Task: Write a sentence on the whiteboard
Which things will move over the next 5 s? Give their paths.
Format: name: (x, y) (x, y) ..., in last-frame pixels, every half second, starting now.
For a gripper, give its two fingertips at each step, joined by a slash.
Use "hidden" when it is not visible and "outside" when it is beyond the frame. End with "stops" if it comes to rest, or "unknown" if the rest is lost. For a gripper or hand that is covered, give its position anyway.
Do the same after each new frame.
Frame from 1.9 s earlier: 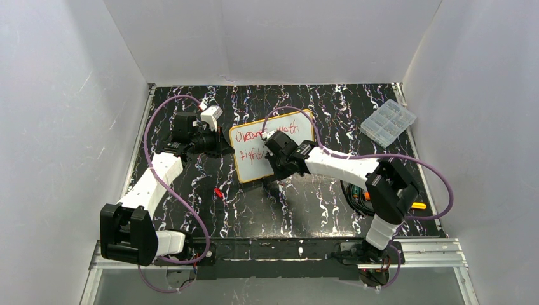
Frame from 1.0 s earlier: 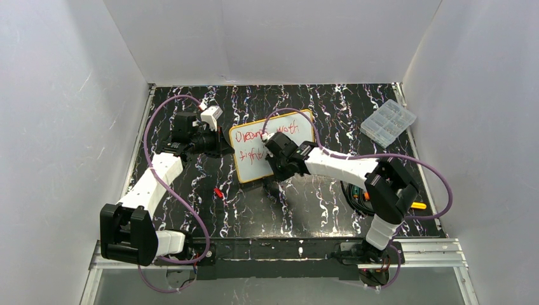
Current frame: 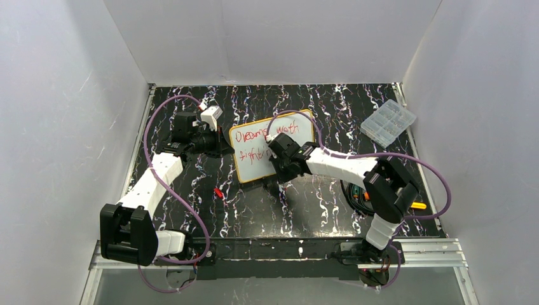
white marker with red ink: (279, 174) (281, 171) (281, 169) (280, 172) (280, 171) (280, 169) (286, 170) (292, 168) stops
robot's right gripper: (280, 180)/(282, 179) (281, 176)/(283, 175) (282, 173)/(284, 172) (281, 177)/(283, 176) (283, 176)/(285, 175) (282, 173)/(284, 172) (284, 185)/(286, 184) (280, 179)/(282, 178) (296, 169)/(298, 168) (293, 174)/(295, 173) (295, 175)/(297, 175)

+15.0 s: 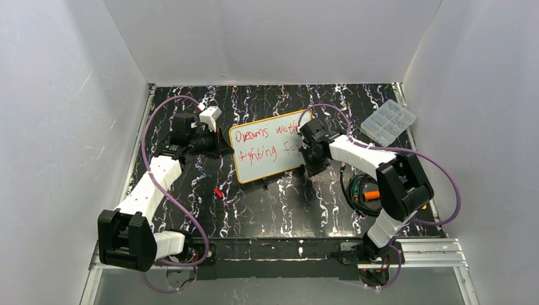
white marker with red ink: (308, 169) (308, 169) (308, 169) (312, 165) (313, 156) (303, 161) (293, 180) (289, 208) (292, 213) (295, 211) (304, 194)
robot's left gripper: (233, 150)/(234, 150) (233, 150)/(234, 150) (233, 150)/(234, 150) (232, 150)/(233, 150) (233, 154)/(233, 154) (217, 155)/(235, 159) (236, 157)/(251, 179) (268, 190)/(268, 220) (283, 206)/(279, 226) (284, 218)/(283, 220) (273, 200)/(274, 203)
robot's right gripper: (310, 175)/(312, 174) (310, 176)/(312, 175) (310, 176)/(312, 176) (312, 171)/(315, 171) (313, 158)/(315, 158) (304, 159)/(306, 158) (291, 190)/(292, 189) (287, 223)/(288, 223) (286, 230)/(287, 230) (288, 231)/(289, 230) (291, 200)/(298, 197)

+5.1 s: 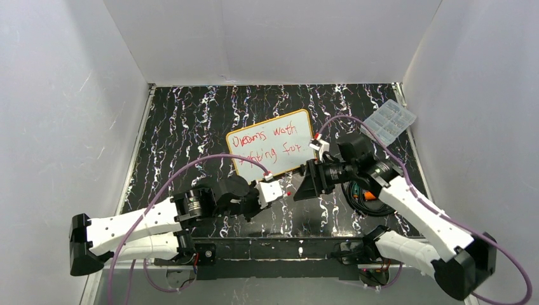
white marker with red ink: (307, 190) (302, 192) (297, 194) (301, 178) (307, 162) (311, 162) (314, 162) (315, 162) (308, 161) (286, 161) (271, 168)
red marker cap: hidden hidden hidden hidden hidden hidden (219, 193) (219, 193) (220, 190) (227, 178) (232, 171)
robot's left gripper: (271, 202)/(271, 205) (277, 211)/(278, 213) (278, 210)/(279, 212) (253, 189)/(267, 201) (212, 196)/(224, 194) (211, 192)/(218, 189) (212, 190)/(218, 187) (213, 192)/(217, 189) (215, 189)/(217, 188) (227, 173)/(227, 171) (233, 163)/(233, 161)
robot's right gripper: (293, 197)/(301, 194) (286, 192)/(291, 189) (280, 200)/(281, 199) (290, 175)/(292, 174) (305, 157)/(307, 156) (308, 159)/(310, 158) (308, 159)/(310, 158) (309, 160)/(310, 159) (306, 159)/(307, 158) (278, 163)/(279, 161) (259, 177)/(260, 175)

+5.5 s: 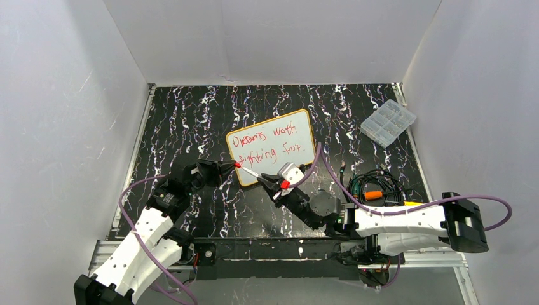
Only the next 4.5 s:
white marker with red ink: (257, 175) (257, 175) (256, 175) (255, 175) (254, 174) (252, 175) (250, 175) (245, 171) (240, 168) (234, 167)
red marker cap: (237, 164) (237, 164) (237, 163) (238, 164) (237, 164) (236, 163) (235, 163) (230, 160) (224, 157) (219, 155)
robot's left gripper: (234, 163)/(234, 161) (234, 162)/(234, 160) (235, 162)/(235, 160) (235, 162)/(235, 160) (235, 162)/(235, 160) (235, 162)/(235, 160) (234, 162)/(234, 160) (229, 159)/(229, 157) (223, 156)/(223, 155) (218, 156)/(217, 154)
robot's right gripper: (258, 176)/(260, 174) (257, 177)/(259, 175) (257, 176)/(259, 174) (256, 175)/(258, 173) (255, 175)/(257, 173) (251, 174)/(252, 172) (246, 172)/(248, 170) (240, 168)/(242, 166) (234, 164)/(236, 163) (229, 163)/(230, 161)

